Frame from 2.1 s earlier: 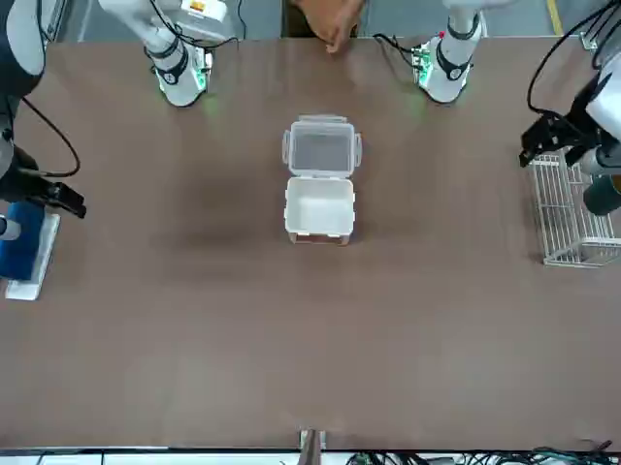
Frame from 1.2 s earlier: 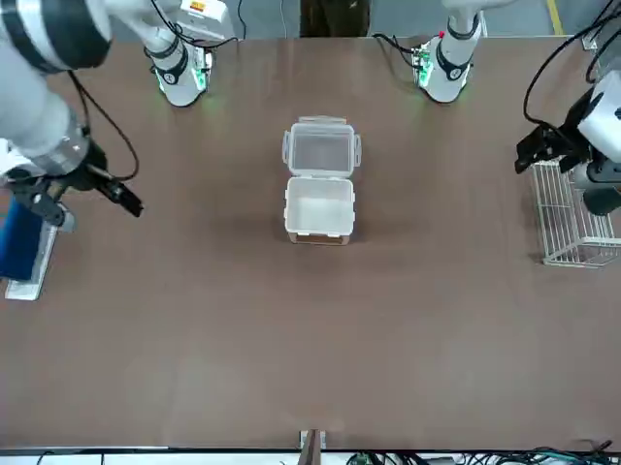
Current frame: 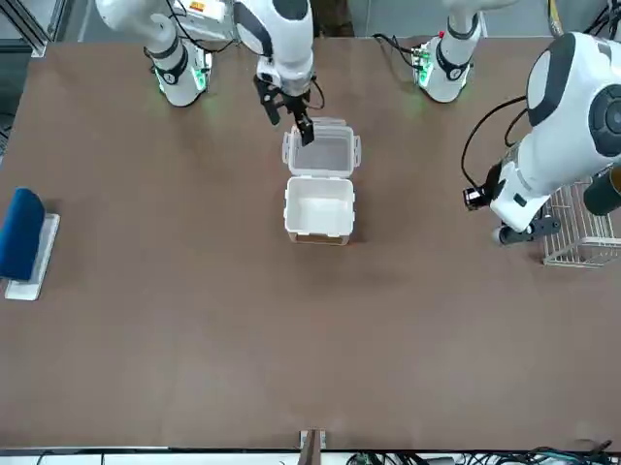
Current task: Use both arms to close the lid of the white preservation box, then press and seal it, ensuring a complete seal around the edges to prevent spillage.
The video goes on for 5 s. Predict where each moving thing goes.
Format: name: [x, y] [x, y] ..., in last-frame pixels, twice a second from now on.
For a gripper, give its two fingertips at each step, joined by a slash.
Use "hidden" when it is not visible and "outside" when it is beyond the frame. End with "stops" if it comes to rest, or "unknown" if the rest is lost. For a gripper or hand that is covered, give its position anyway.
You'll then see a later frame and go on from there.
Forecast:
left gripper: [305, 145]/[311, 141] [320, 141]/[326, 139] [322, 136]/[328, 134] [324, 131]/[329, 129] [324, 127]/[329, 125] [322, 131]/[327, 129] stops

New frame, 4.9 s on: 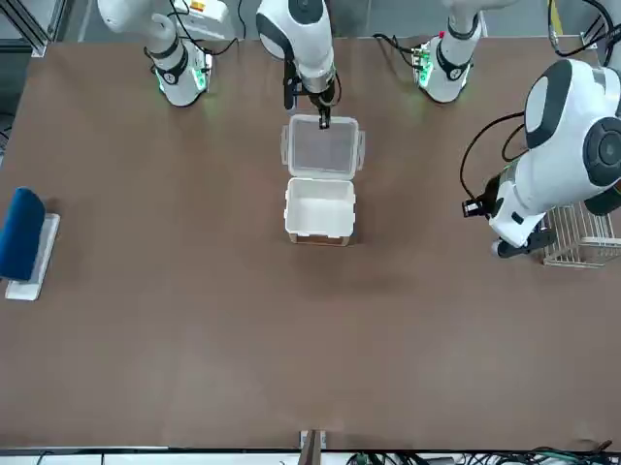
translucent white box lid: [323, 147] [321, 153] [320, 176] [319, 202] [319, 204] stops
left gripper: [321, 129]/[328, 128] [315, 149]/[322, 148] [302, 183]/[309, 182] [296, 204]/[303, 203] [308, 204]/[315, 202] [316, 211]/[323, 209] [318, 216]/[325, 214] stops
right gripper: [463, 210]/[466, 217] [464, 210]/[467, 217] [465, 211]/[468, 217] [462, 214]/[465, 221] [454, 220]/[457, 227] [437, 226]/[440, 233] [394, 226]/[398, 232] [366, 224]/[369, 229] [359, 221]/[363, 227] [356, 218]/[360, 224] [354, 214]/[357, 220]

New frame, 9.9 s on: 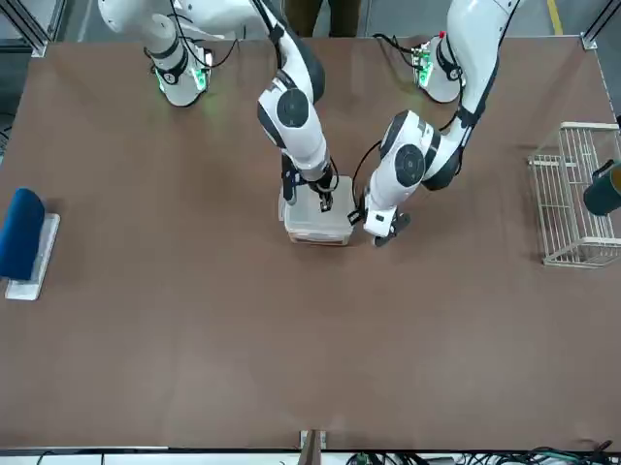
left gripper: [322, 212]/[329, 210] [322, 212]/[329, 210] [322, 212]/[329, 210] [322, 212]/[329, 210] [321, 212]/[327, 210] [317, 211]/[324, 209] [298, 214]/[305, 212] [274, 223]/[279, 219] [271, 216]/[273, 210] [277, 215]/[278, 209] [281, 215]/[282, 209]
right gripper: [348, 219]/[352, 225] [349, 220]/[353, 226] [349, 219]/[353, 225] [352, 215]/[356, 221] [355, 213]/[358, 219] [356, 212]/[360, 218] [343, 207]/[347, 213] [317, 205]/[321, 211] [287, 210]/[292, 216] stops

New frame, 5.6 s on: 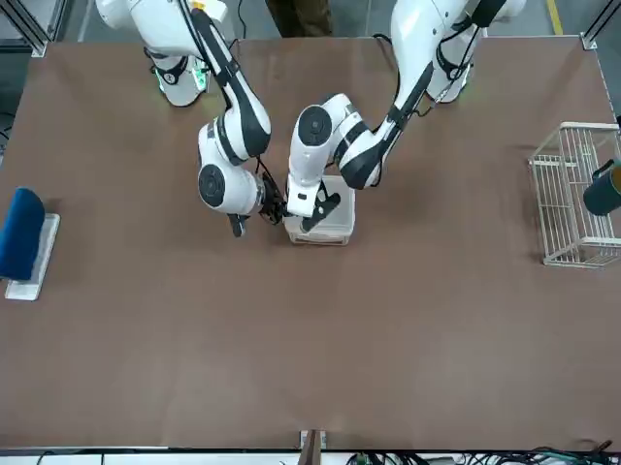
left gripper: [286, 214]/[287, 208] [286, 215]/[287, 209] [288, 216]/[288, 210] [288, 216]/[289, 210] [289, 215]/[290, 210] [287, 213]/[288, 207] [277, 210]/[278, 203] [269, 235]/[271, 228] [278, 255]/[281, 249] [294, 258]/[294, 252] [310, 257]/[310, 251]
right gripper: [283, 210]/[288, 216] [283, 210]/[288, 216] [283, 210]/[288, 216] [284, 211]/[289, 217] [285, 213]/[290, 219] [288, 218]/[293, 224] [301, 228]/[306, 233] [322, 221]/[327, 227] [329, 209]/[334, 215] stops

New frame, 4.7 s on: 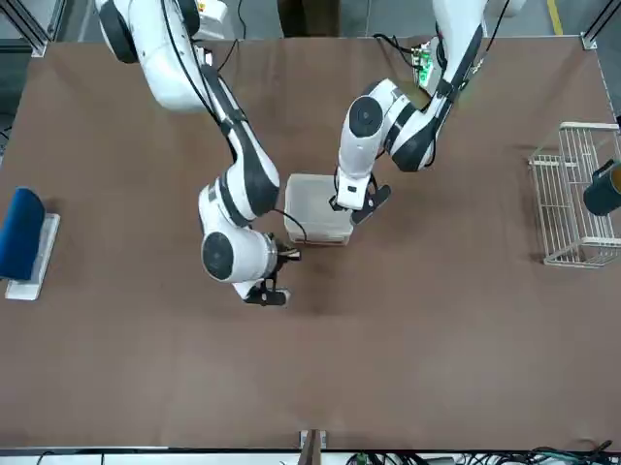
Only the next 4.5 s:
left gripper: [300, 260]/[300, 253] [316, 256]/[316, 250] [322, 252]/[322, 246] [326, 248]/[326, 242] [328, 245]/[327, 240] [329, 245]/[328, 239] [329, 245]/[328, 239] [330, 244]/[329, 238] [326, 247]/[325, 241] [315, 256]/[314, 249]

